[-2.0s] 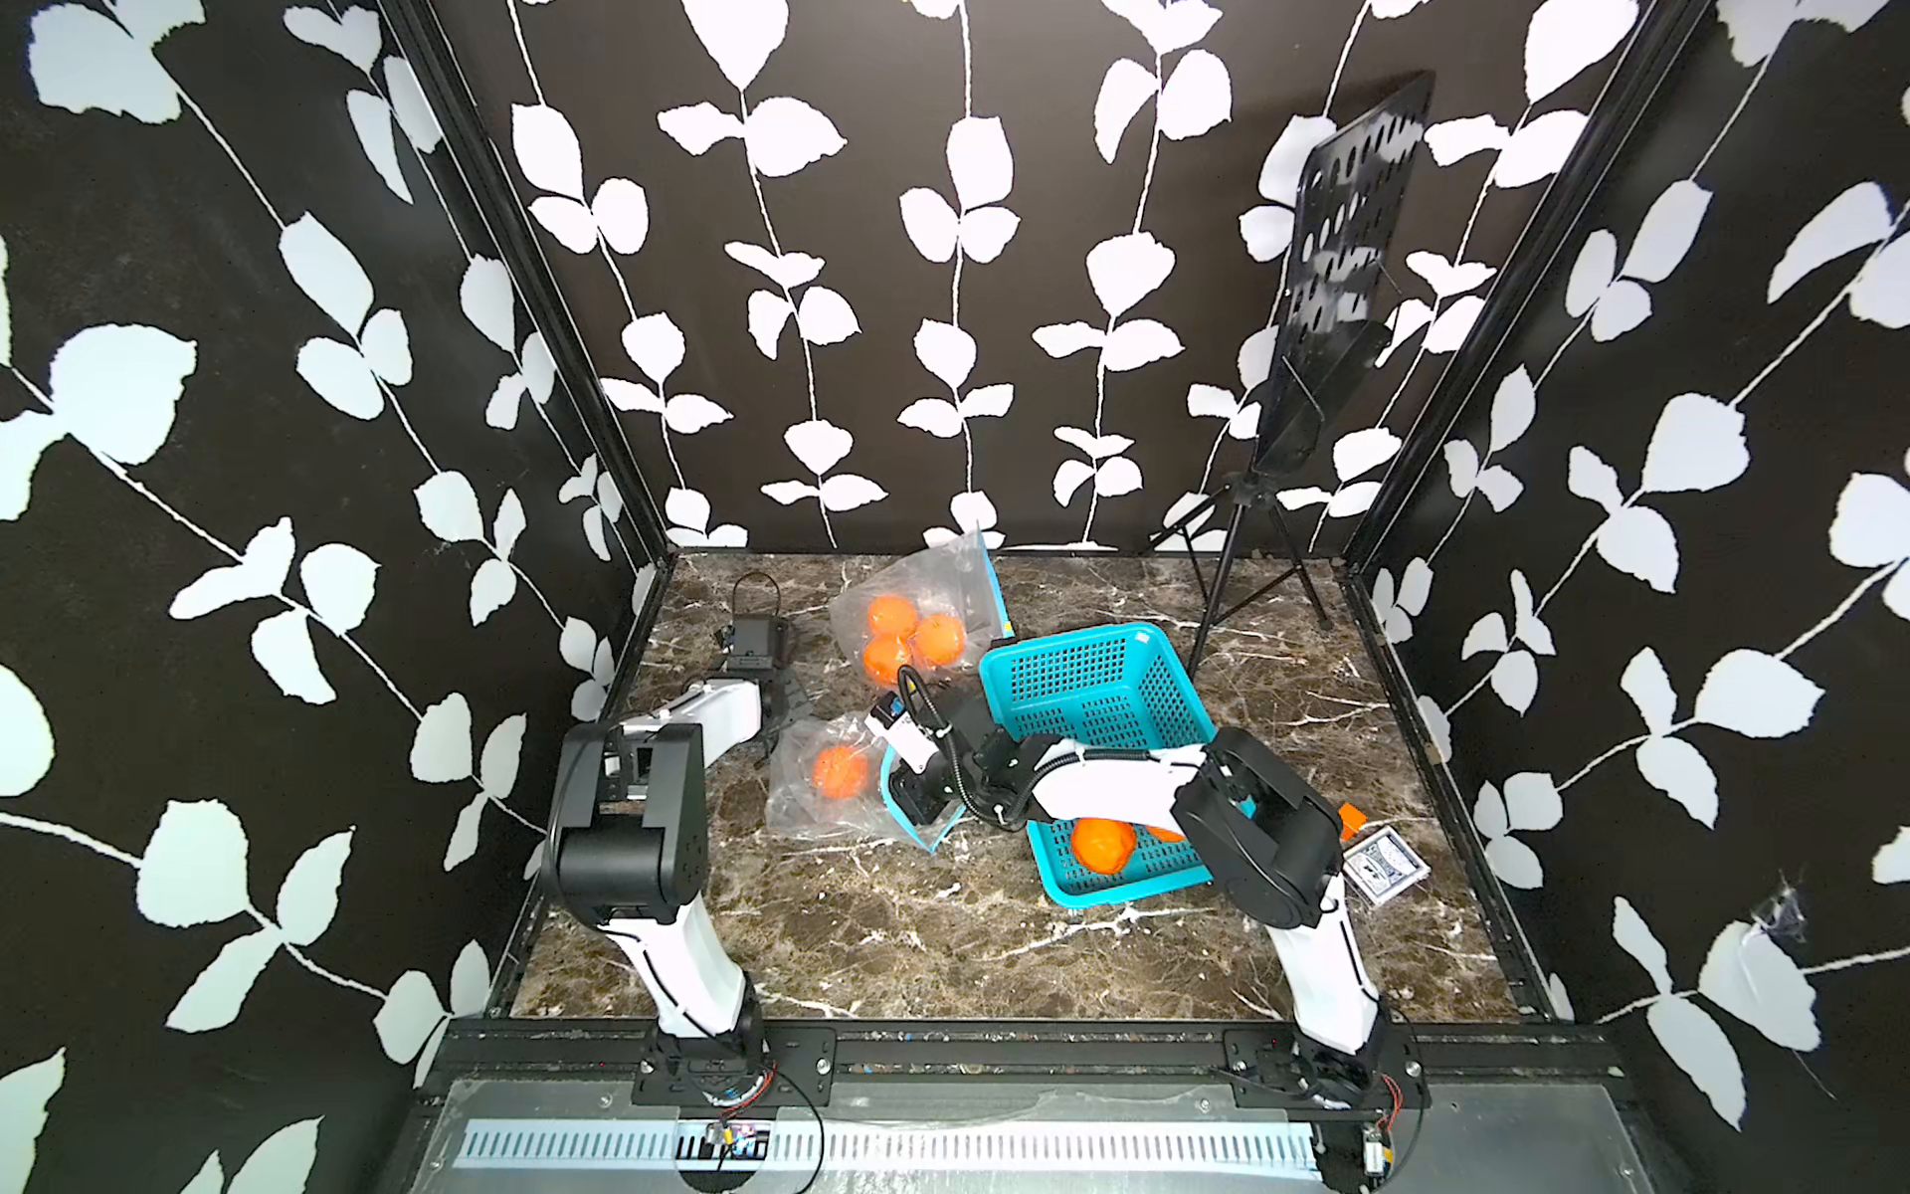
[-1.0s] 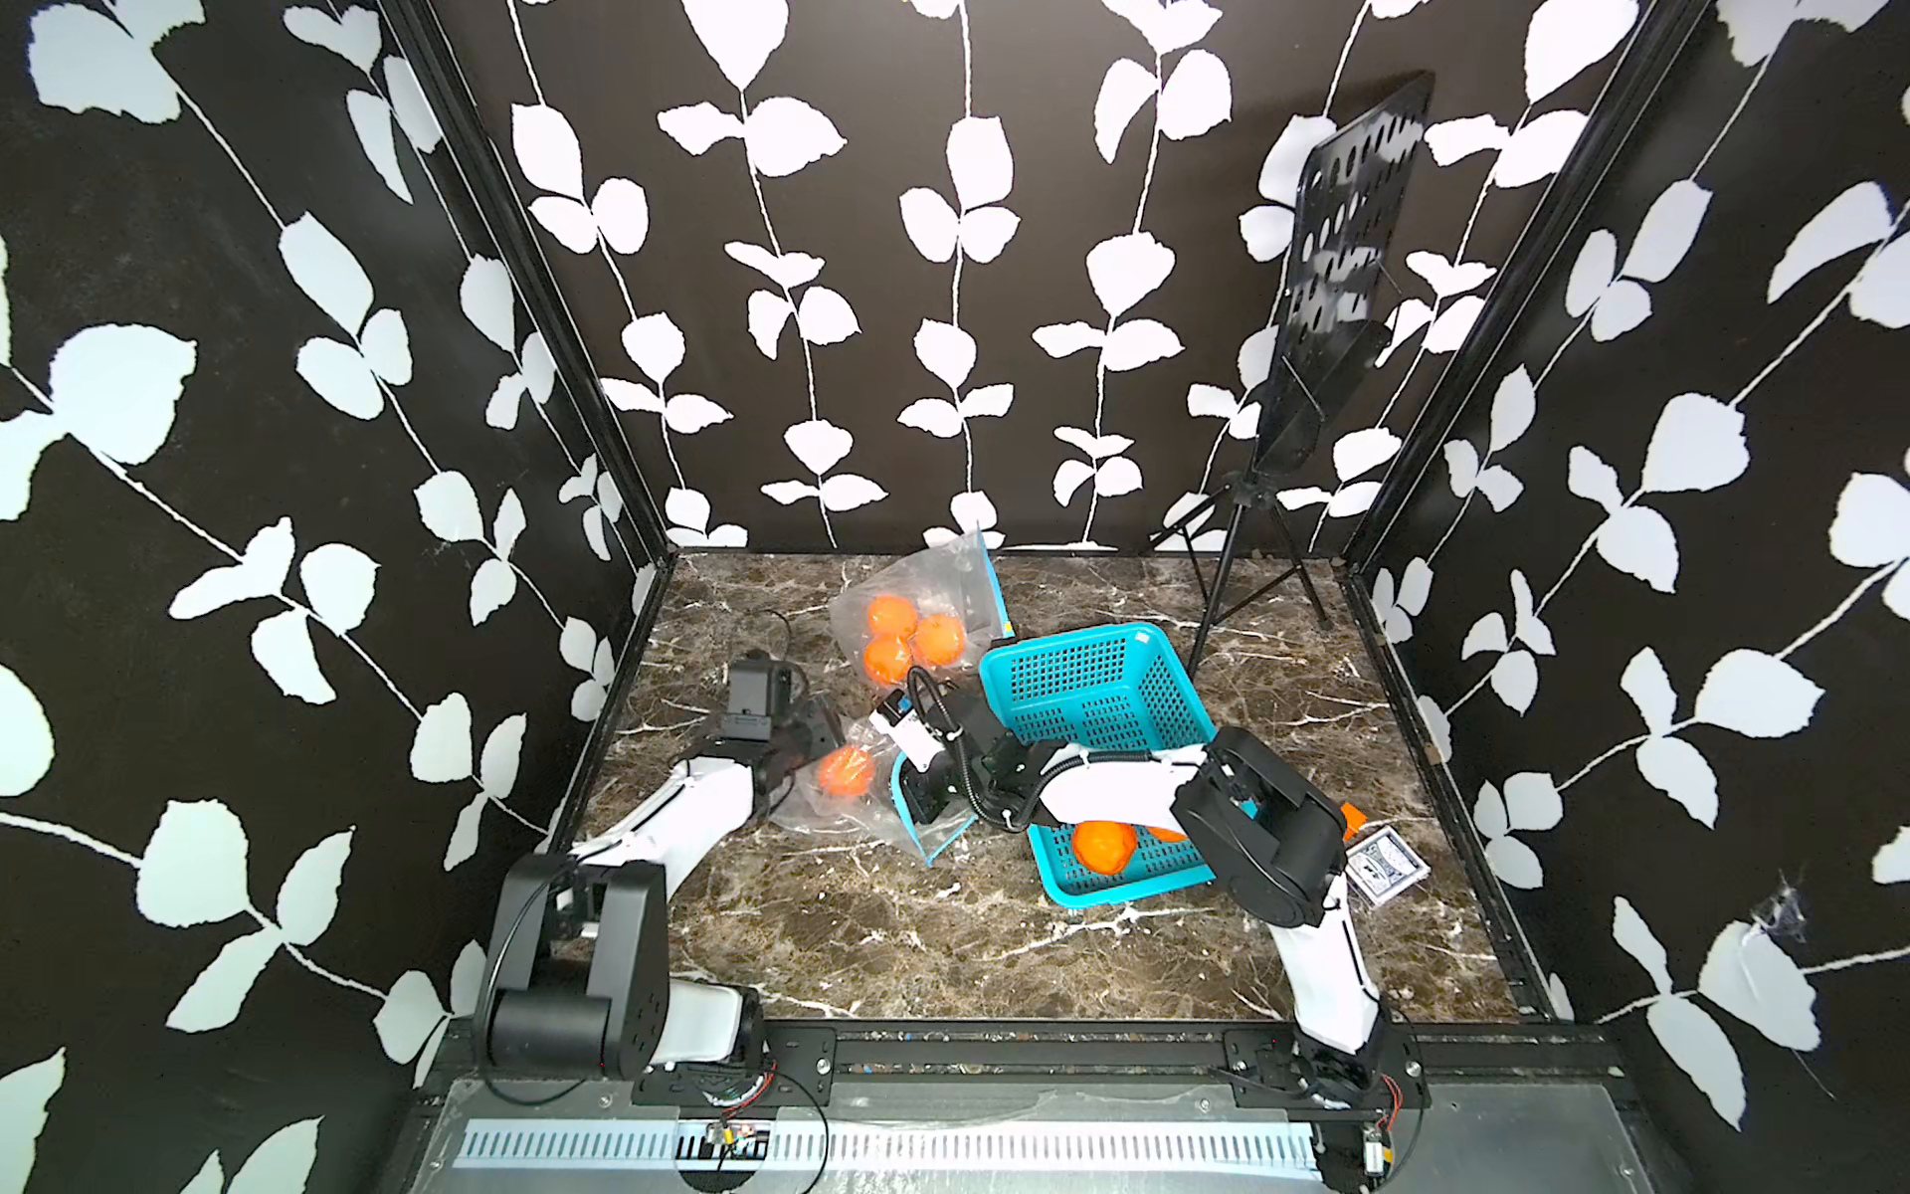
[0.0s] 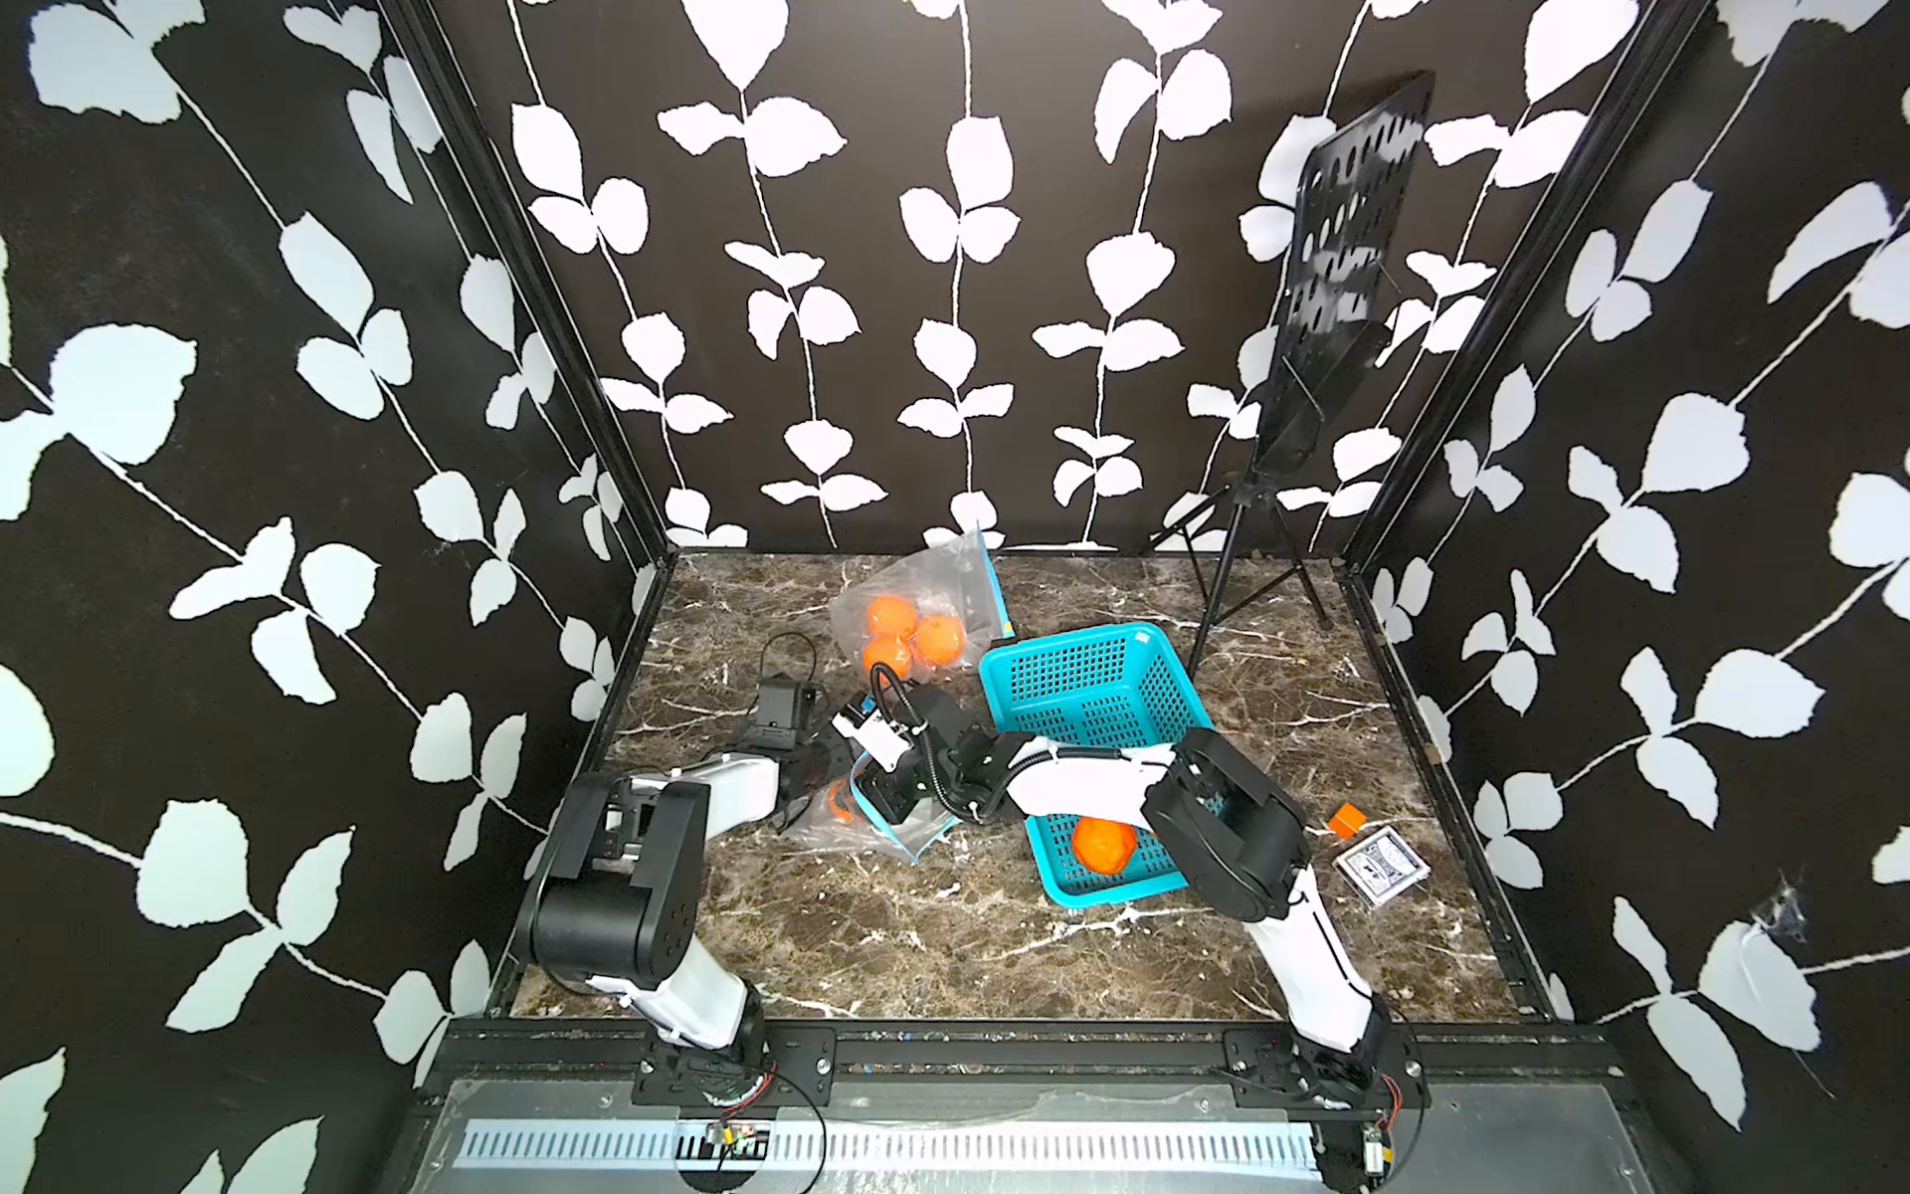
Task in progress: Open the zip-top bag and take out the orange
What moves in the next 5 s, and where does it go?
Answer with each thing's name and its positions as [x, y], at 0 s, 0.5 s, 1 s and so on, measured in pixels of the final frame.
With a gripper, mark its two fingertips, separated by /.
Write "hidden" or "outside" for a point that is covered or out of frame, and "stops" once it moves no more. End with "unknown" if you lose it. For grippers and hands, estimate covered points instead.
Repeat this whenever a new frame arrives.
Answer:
clear zip-top bag: [859, 797] [859, 797] [867, 782] [874, 777] [879, 769] [879, 757] [874, 755] [874, 755] [877, 755] [880, 762] [865, 782]
orange: [851, 800] [851, 800] [893, 790] [905, 783] [912, 763] [919, 740] hidden hidden hidden [1122, 755] [1122, 755]
orange: hidden hidden hidden hidden hidden [1101, 779] [1101, 779] [1101, 784] [1077, 802] stops
robot's left gripper: [839, 753]/[839, 753] [832, 753]/[832, 753] [827, 756]/[827, 756] [826, 755]/[826, 755] [825, 750]/[825, 750] [788, 749]/[788, 749] [763, 730]/[812, 707] [762, 710]/[814, 687] [812, 702]/[866, 686] [893, 730]/[939, 731] [857, 773]/[904, 780]
robot's right gripper: [838, 803]/[863, 775] [838, 799]/[860, 775] [879, 791]/[902, 768] [876, 793]/[913, 763] [894, 786]/[925, 760] [916, 758]/[946, 733] [1061, 689]/[1101, 678] [1103, 730]/[1144, 720] [1103, 767]/[1166, 756] [1089, 712]/[1159, 702] [1081, 680]/[1149, 663]

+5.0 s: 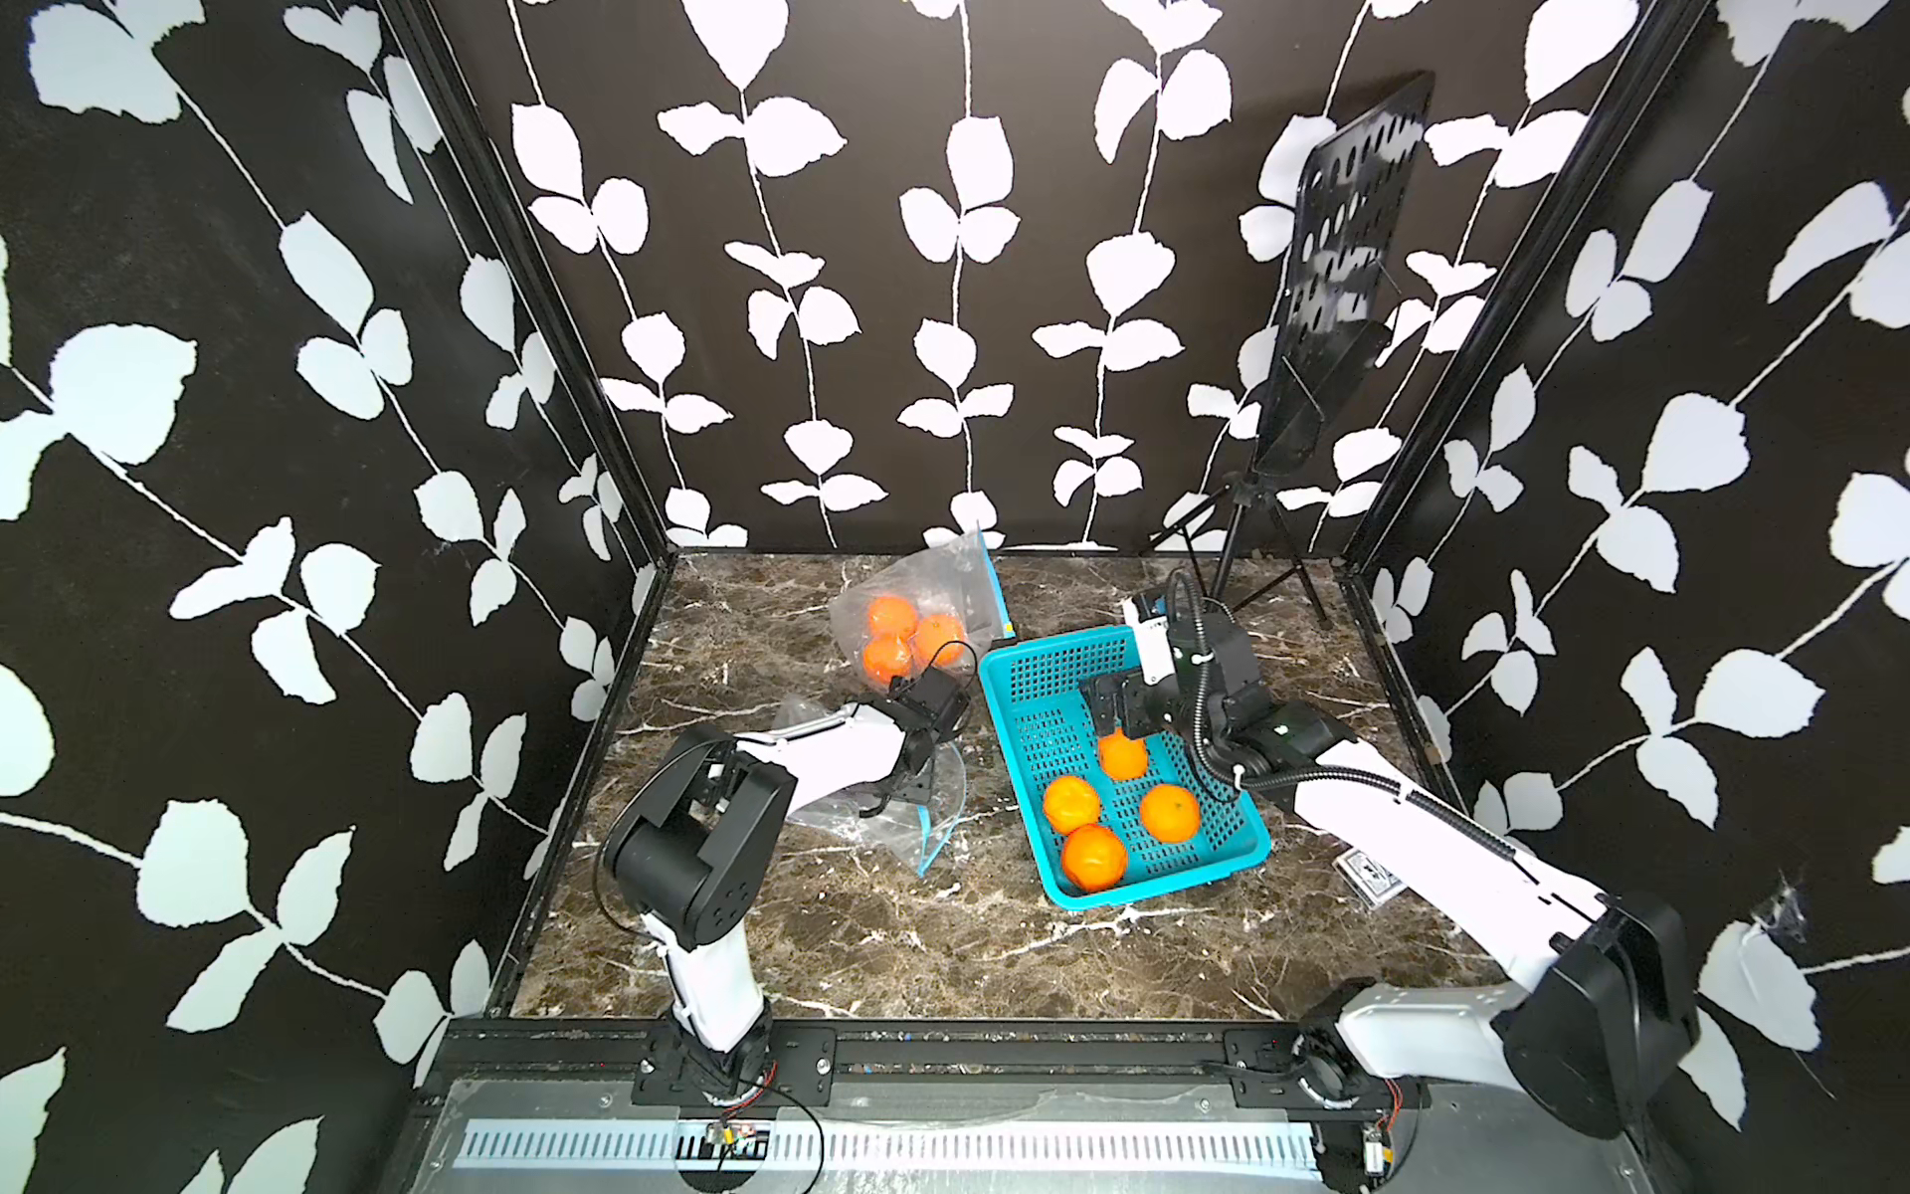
clear zip-top bag: [865, 782] [809, 827] [782, 833] stops
turquoise plastic basket: [1119, 761] [1119, 761] [1119, 761] [1119, 761] [1114, 756] [1077, 738] [1108, 736] [1140, 738] stops
orange: [1122, 755] [1122, 755] [1122, 755] [1122, 755] [1120, 750] [1076, 735] [1103, 731] [1131, 732] stops
orange: [1092, 860] [1095, 860] [1095, 860] [1095, 860] [1093, 853] [1049, 834] [1085, 830] [1125, 830] stops
orange: [1170, 812] [1170, 812] [1170, 812] [1170, 812] [1167, 810] [1126, 790] [1154, 787] [1185, 788] stops
orange: [1071, 806] [1071, 806] [1071, 806] [1071, 806] [1067, 801] [1032, 783] [1061, 777] [1092, 777] stops
robot's left gripper: [857, 773]/[904, 780] [768, 789]/[817, 808] [741, 802]/[795, 817] [794, 685]/[867, 682] [935, 674]/[988, 662] [897, 674]/[943, 657] [960, 672]/[999, 662] [994, 672]/[1045, 663] [947, 659]/[1000, 656] [970, 656]/[1010, 647] [951, 689]/[981, 674]
robot's right gripper: [1081, 680]/[1149, 663] [1099, 689]/[1166, 669] [1088, 697]/[1152, 677] [1013, 637]/[1064, 620] [956, 589]/[998, 581] [942, 617]/[959, 613] [950, 621]/[958, 619] [974, 614]/[1000, 608] [976, 625]/[1008, 615] [991, 612]/[1025, 600] [1003, 567]/[1039, 562]

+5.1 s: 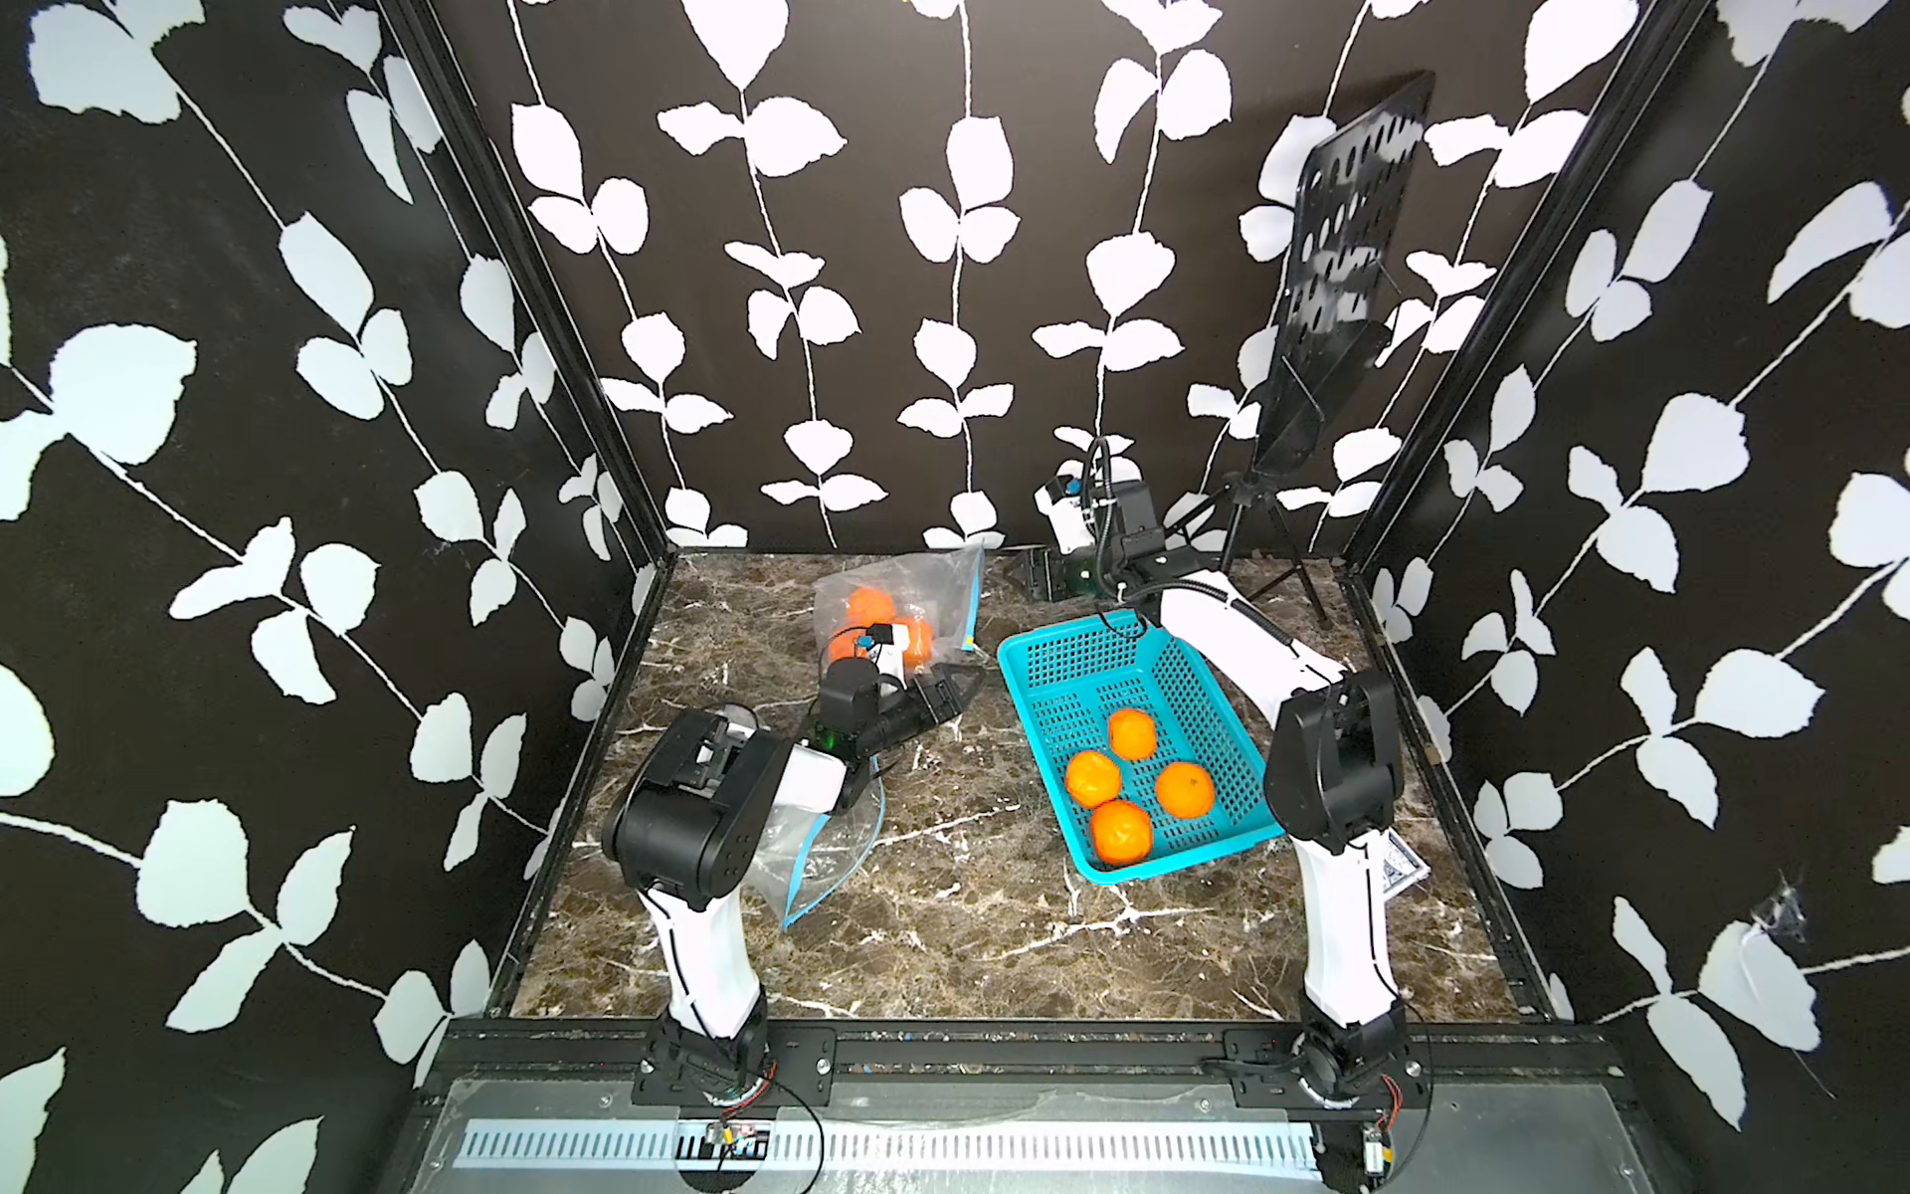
robot's left gripper: [948, 689]/[978, 671] [944, 654]/[961, 630] [909, 655]/[911, 654] [921, 581]/[970, 596] [942, 605]/[979, 648] [936, 602]/[962, 633] [941, 651]/[941, 651] [911, 665]/[911, 665] [895, 683]/[895, 683] stops
robot's right gripper: [1001, 572]/[1037, 566] [994, 614]/[1030, 603] [993, 611]/[1029, 597] [1011, 614]/[1048, 596] [1030, 606]/[1066, 588] [1027, 608]/[1061, 591] [1018, 610]/[1052, 593] [946, 671]/[963, 619] [902, 706]/[902, 665] [898, 699]/[897, 682] [906, 692]/[906, 688]

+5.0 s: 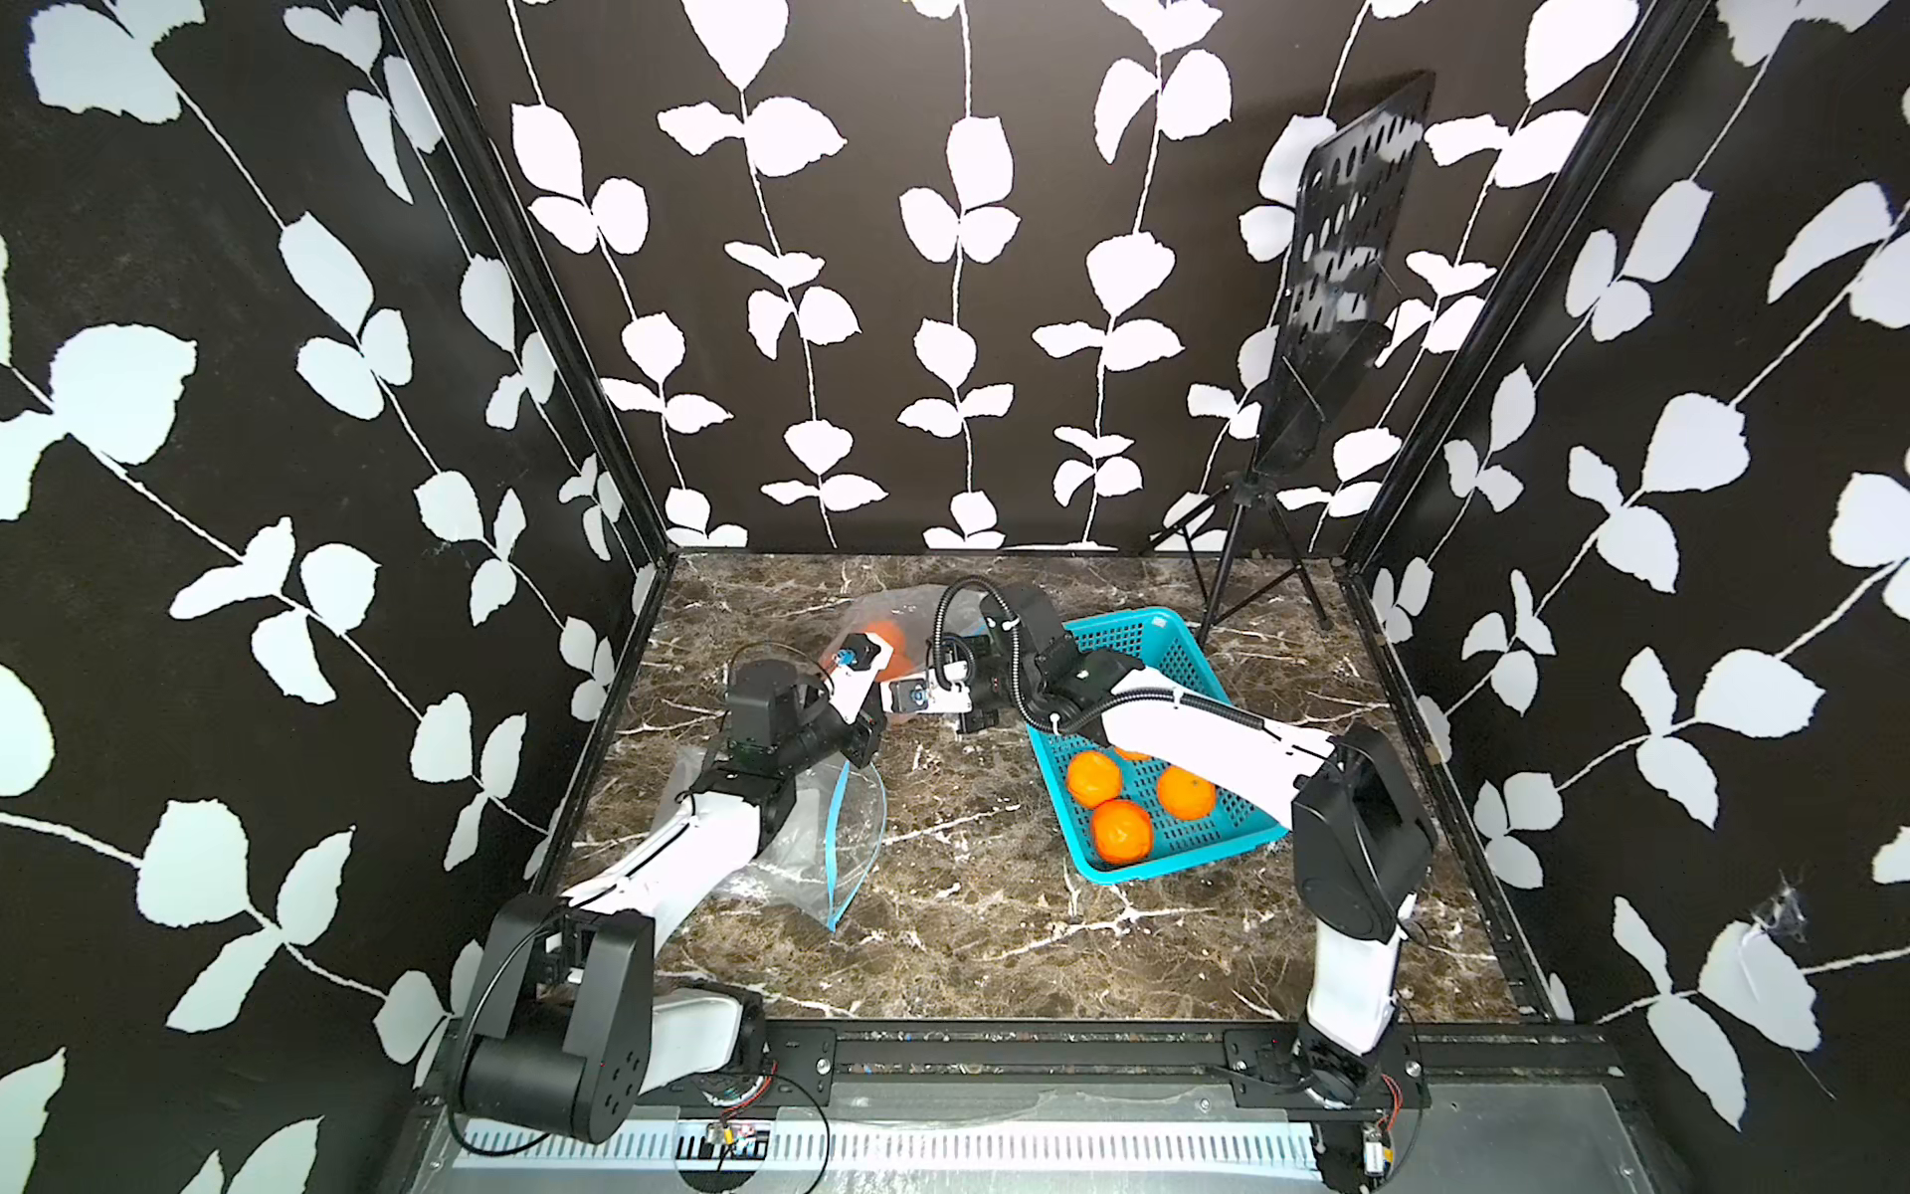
robot's left gripper: [899, 687]/[899, 687] [901, 672]/[917, 687] [919, 679]/[919, 679] [916, 684]/[916, 684] [893, 676]/[893, 676] [852, 658]/[852, 658] [834, 663]/[834, 663] [811, 636]/[842, 641] [858, 555]/[892, 567] [934, 646]/[955, 656] [927, 642]/[950, 651]
robot's right gripper: [906, 692]/[906, 688] [902, 675]/[901, 672] [904, 676]/[904, 673] [912, 676]/[912, 673] [915, 673]/[915, 670] [958, 635]/[958, 632] [998, 622]/[999, 620] [1007, 602]/[1007, 601] [984, 607]/[986, 605] stops

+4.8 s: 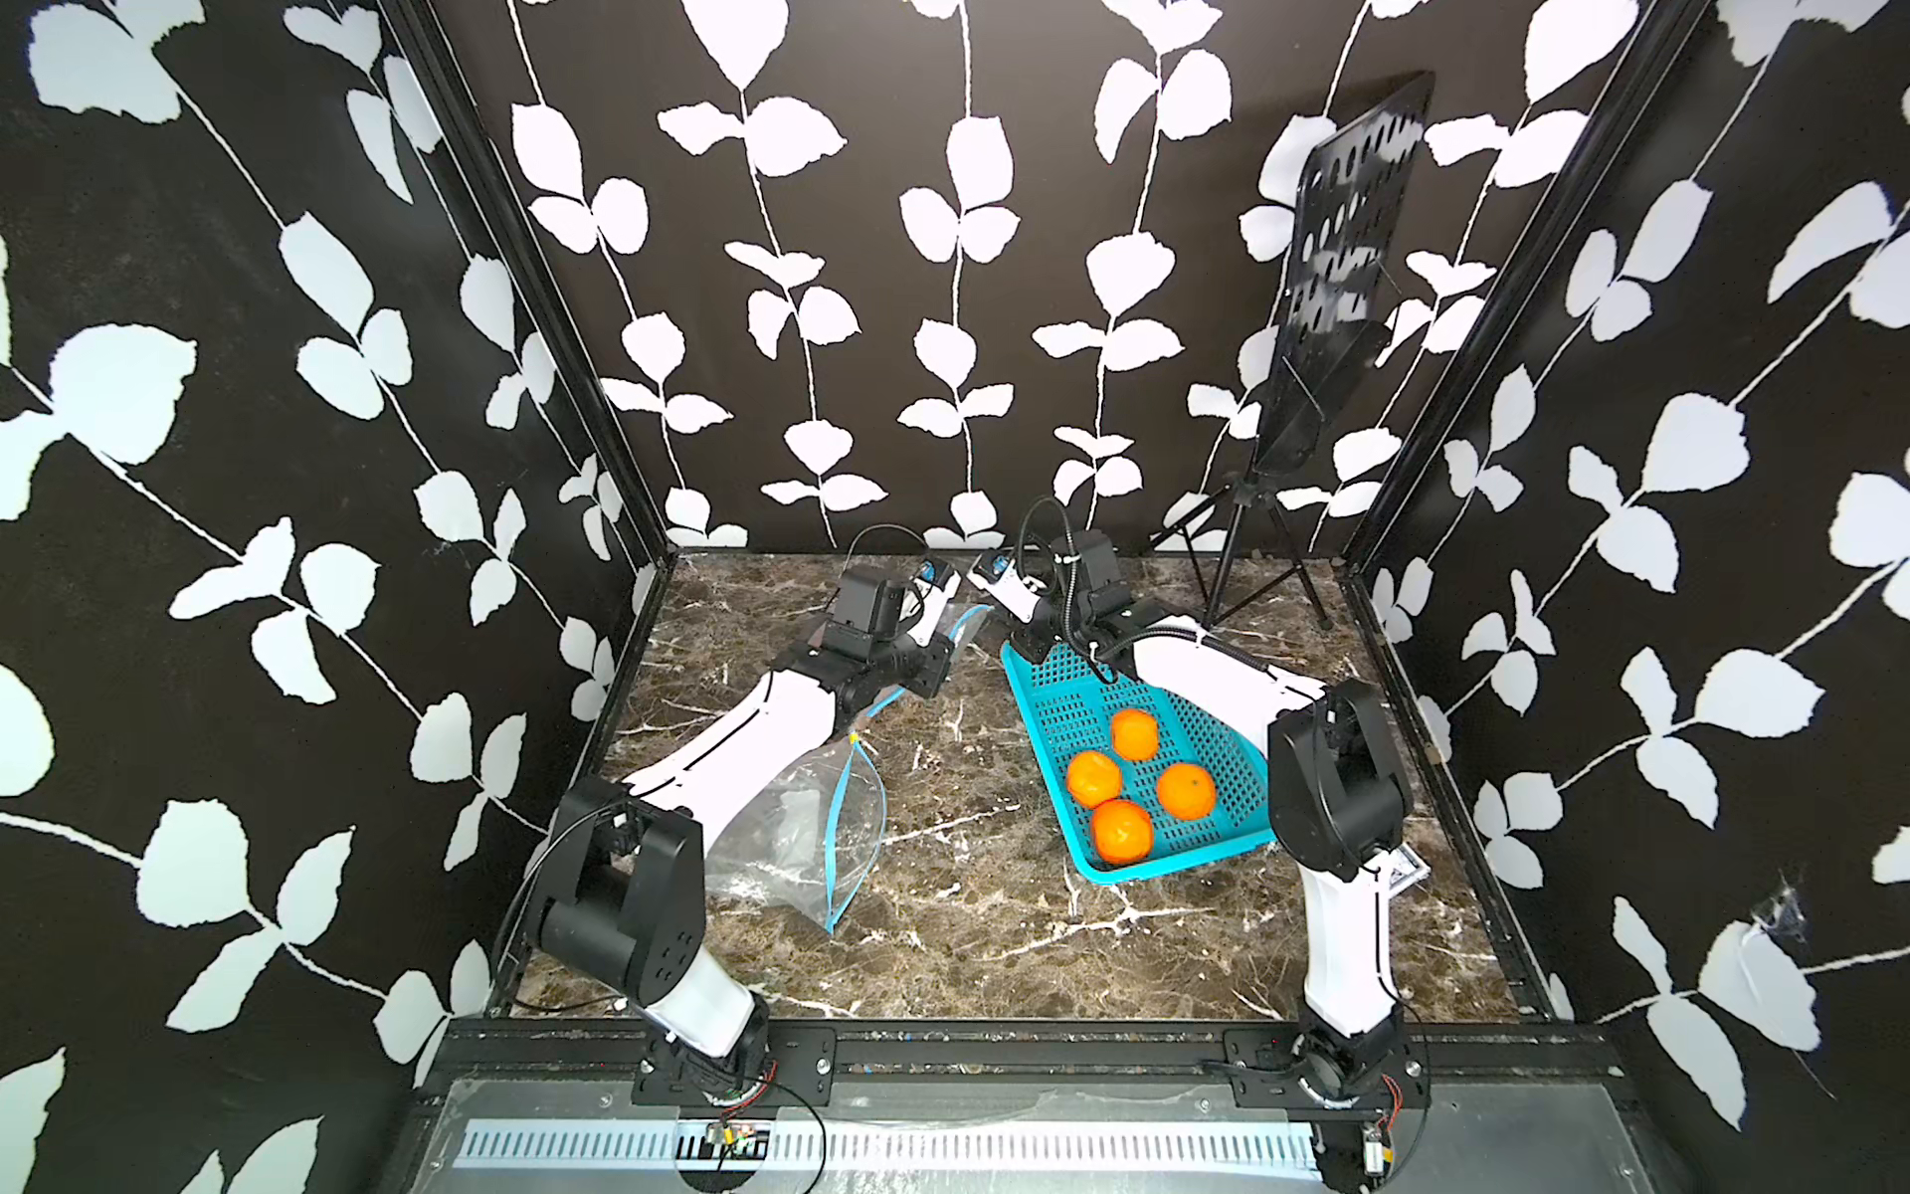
robot's left gripper: [940, 641]/[952, 647] [924, 635]/[935, 638] [922, 640]/[931, 643] [930, 661]/[930, 661] [919, 630]/[919, 630] [903, 638]/[934, 647] [924, 651]/[930, 653] [917, 662]/[925, 665] [901, 656]/[918, 661] [889, 661]/[918, 671] [885, 652]/[919, 669]

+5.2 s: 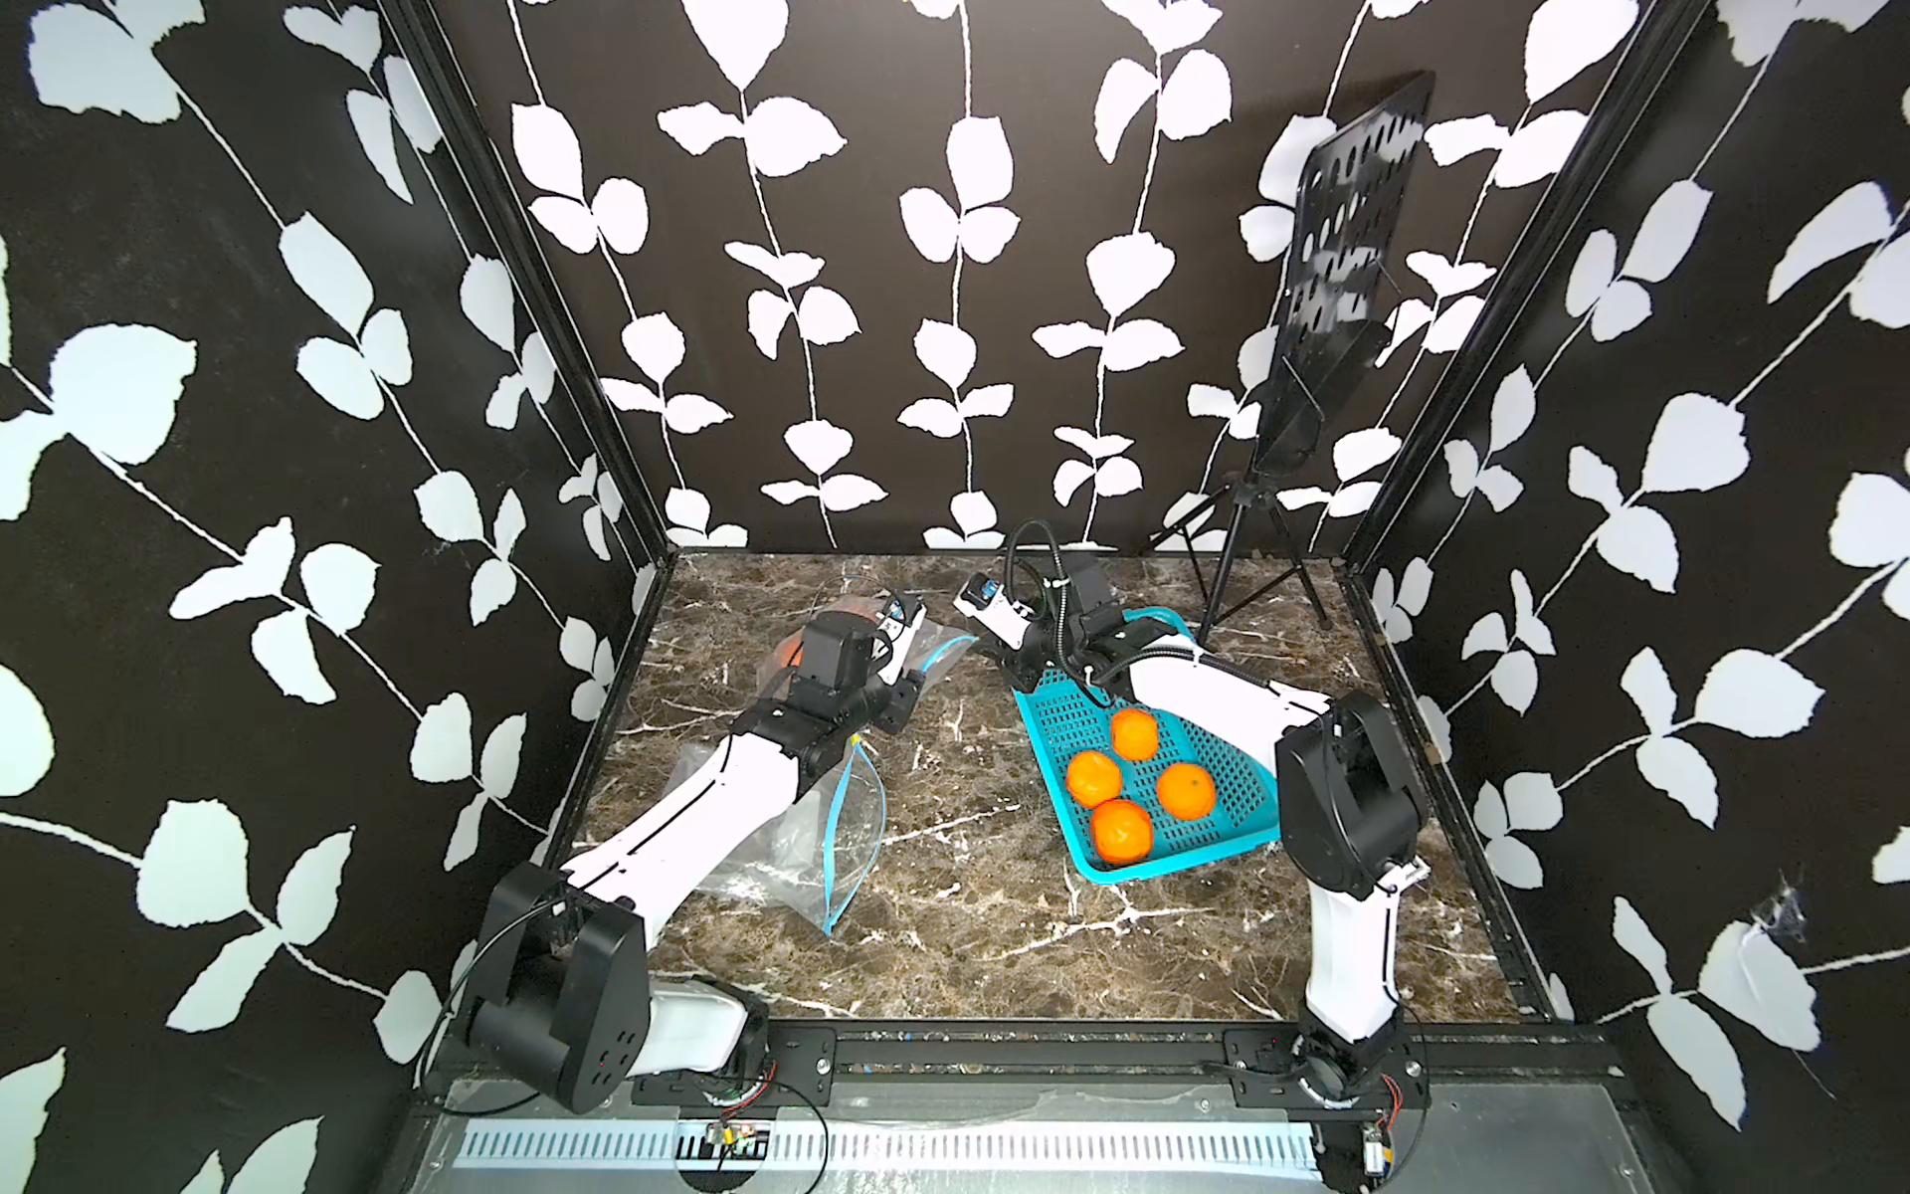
robot's left gripper: [888, 657]/[922, 675] [887, 664]/[915, 679] [887, 663]/[915, 677] [883, 657]/[918, 673] [879, 656]/[909, 669] [886, 663]/[903, 671] [893, 669]/[895, 670] [909, 638]/[909, 638] [901, 628]/[901, 628] [904, 617]/[904, 617] [894, 615]/[894, 615]
robot's right gripper: [972, 647]/[973, 645] [972, 647]/[973, 645] [972, 647]/[973, 646] [972, 648]/[974, 646] [972, 649]/[973, 647] [967, 651]/[968, 650] [962, 664]/[963, 663] [945, 642]/[977, 612] [907, 616]/[940, 600] [918, 611]/[952, 597] [972, 624]/[1017, 600]

